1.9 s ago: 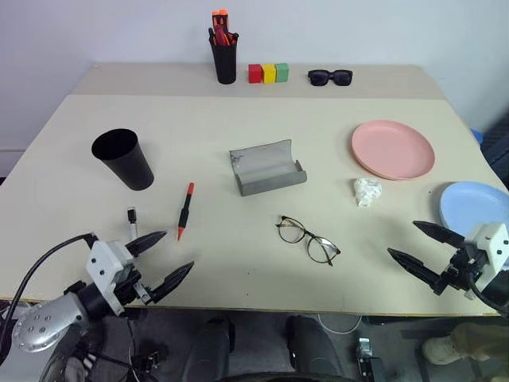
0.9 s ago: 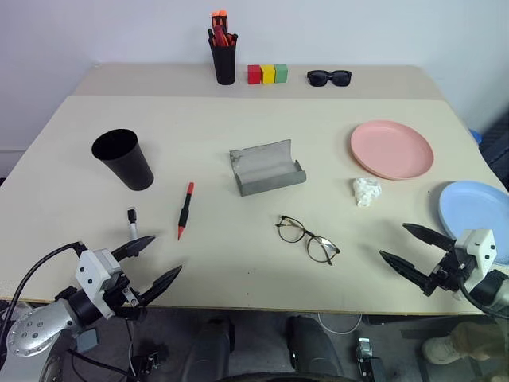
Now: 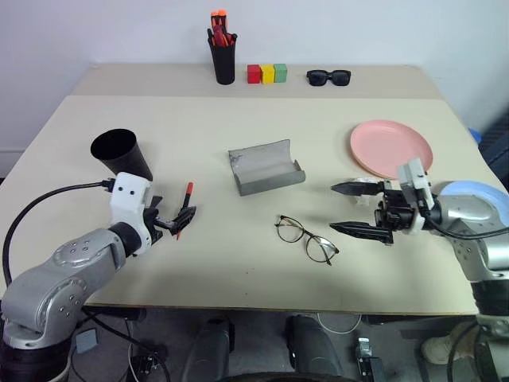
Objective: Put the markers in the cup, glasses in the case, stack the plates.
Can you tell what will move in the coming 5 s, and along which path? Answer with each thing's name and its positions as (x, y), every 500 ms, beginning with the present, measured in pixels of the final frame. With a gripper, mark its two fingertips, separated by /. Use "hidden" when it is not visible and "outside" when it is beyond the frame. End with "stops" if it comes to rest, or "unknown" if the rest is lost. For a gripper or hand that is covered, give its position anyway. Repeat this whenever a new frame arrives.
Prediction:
red and black marker: (185, 211) (185, 211) (184, 211) (197, 187) (134, 121) (75, 92) (84, 97) (91, 104) (110, 127) hidden (134, 158)
left gripper: (162, 197)/(196, 207) (172, 196)/(202, 202) (178, 204)/(193, 207) (194, 184)/(201, 186) (131, 119)/(139, 120) (71, 91)/(80, 90) (80, 95)/(87, 95) (87, 102)/(95, 102) (83, 107)/(112, 108) (87, 122)/(134, 113) (94, 215)/(127, 206)
right gripper: (331, 188)/(329, 224) (317, 178)/(317, 217) (313, 175)/(313, 215) (315, 176)/(315, 214) (310, 171)/(307, 207) (309, 168)/(304, 203) (310, 167)/(305, 202) (305, 145)/(299, 184) (299, 137)/(293, 177) (303, 148)/(298, 188) (312, 201)/(317, 242)

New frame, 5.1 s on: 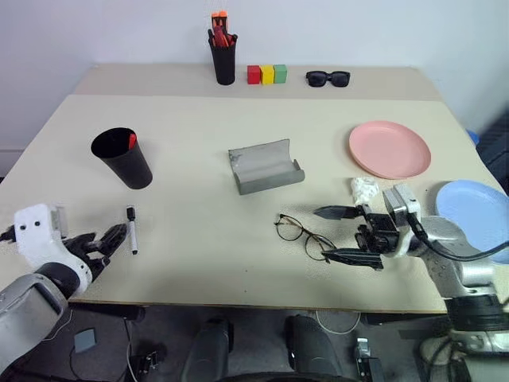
white marker with black cap: (134, 231) (134, 231) (134, 231) (126, 232) (195, 201) (137, 102) (117, 104) (101, 109) (85, 114) hidden hidden
left gripper: (95, 234)/(126, 224) (100, 223)/(131, 213) (110, 219)/(138, 218) (121, 229)/(129, 228) (196, 189)/(201, 193) (133, 94)/(139, 94) (112, 95)/(119, 95) (96, 100)/(102, 100) (79, 106)/(86, 106) (86, 111)/(126, 110) (224, 148)/(243, 170)
right gripper: (313, 212)/(321, 253) (288, 195)/(292, 238) (282, 200)/(287, 243) (285, 197)/(289, 241) (293, 181)/(291, 223) (276, 131)/(266, 175) (271, 129)/(260, 173) (271, 131)/(261, 173) (271, 132)/(261, 174) (277, 138)/(266, 178) (347, 188)/(326, 219)

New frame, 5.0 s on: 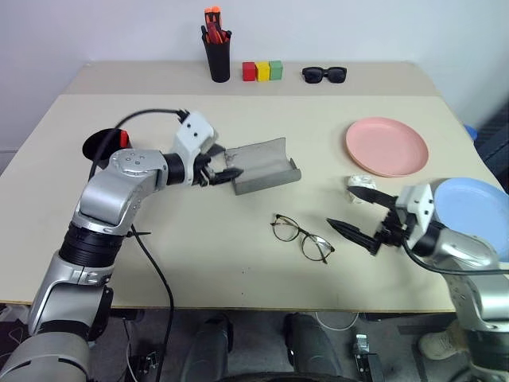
gray glasses case: (266, 168) (266, 168) (266, 166) (254, 188) (256, 189) stops
round thin-framed eyeglasses: (307, 240) (307, 240) (307, 240) (307, 240) (307, 240) (307, 240) (307, 240) (307, 240) (307, 240) (304, 240) (301, 216)
left gripper: (224, 148)/(243, 170) (247, 159)/(258, 182) (259, 183)/(264, 189) (241, 206)/(246, 211) (242, 207)/(246, 212) (243, 208)/(247, 213) (238, 206)/(242, 220) (227, 201)/(231, 230) (219, 237)/(216, 268) (219, 239)/(218, 270) (220, 236)/(221, 266)
right gripper: (347, 188)/(326, 219) (388, 207)/(363, 236) (392, 208)/(365, 237) (388, 213)/(362, 243) (383, 212)/(357, 242) (377, 211)/(352, 242) (359, 216)/(338, 248) (332, 224)/(320, 255) (307, 226)/(301, 255) (300, 229)/(297, 240) (297, 209)/(296, 215)

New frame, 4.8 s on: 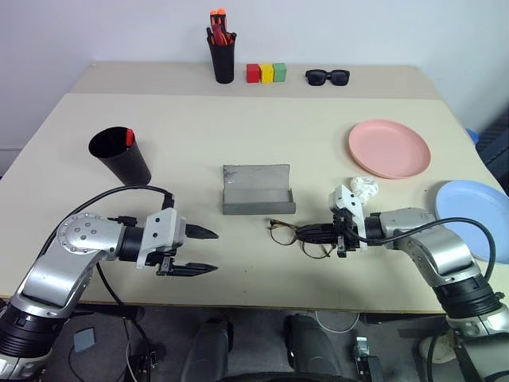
gray glasses case: (259, 190) (259, 190) (259, 190) (259, 190) (259, 190) (259, 190) (259, 195) (260, 200) stops
round thin-framed eyeglasses: (301, 239) (300, 181) (269, 179) (256, 184) (254, 195) (256, 195) (257, 195) hidden hidden hidden hidden
blue plate: (485, 222) (485, 222) (485, 222) (485, 222) (485, 222) (485, 222) (485, 222) (485, 222) (485, 222) (485, 222) (478, 211)
left gripper: (219, 236)/(218, 267) (221, 235)/(225, 265) (214, 231)/(222, 260) (208, 200)/(216, 219) (203, 150)/(207, 154) (224, 140)/(227, 143) (245, 163)/(248, 167) (248, 188)/(251, 192) (261, 192)/(265, 210) (280, 186)/(282, 227) (279, 189)/(280, 230)
right gripper: (296, 231)/(295, 236) (298, 176)/(297, 182) (266, 174)/(266, 181) (278, 172)/(273, 188) (319, 169)/(306, 201) (369, 211)/(345, 240) (371, 216)/(346, 244) (373, 206)/(346, 233) (408, 207)/(374, 225) (449, 212)/(410, 220) (439, 205)/(422, 209)

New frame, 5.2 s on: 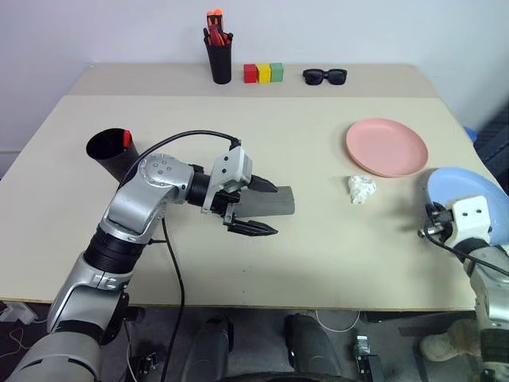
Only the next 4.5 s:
blue plate: (475, 207) (422, 166) (385, 140) (384, 140) (384, 141) (383, 141) (383, 141) (386, 142) (391, 145) (391, 145)
crumpled white tissue: (366, 191) (361, 188) (357, 186) (355, 184) (353, 183) (357, 172) (365, 158) (370, 153) (375, 157) (375, 157)
left gripper: (278, 190)/(278, 232) (274, 190)/(277, 231) (268, 189)/(275, 228) (266, 189)/(273, 229) (264, 190)/(272, 230) (262, 183)/(273, 221) (260, 165)/(277, 198) (223, 160)/(251, 189) (157, 205)/(188, 229) (151, 213)/(183, 237)
right gripper: (435, 202)/(427, 205) (396, 163)/(386, 170) (375, 139)/(355, 154) (367, 155)/(351, 166) (359, 172)/(347, 177) (364, 164)/(349, 169) (380, 137)/(353, 149) (397, 148)/(366, 165) (414, 221)/(387, 243) (444, 236)/(414, 255)

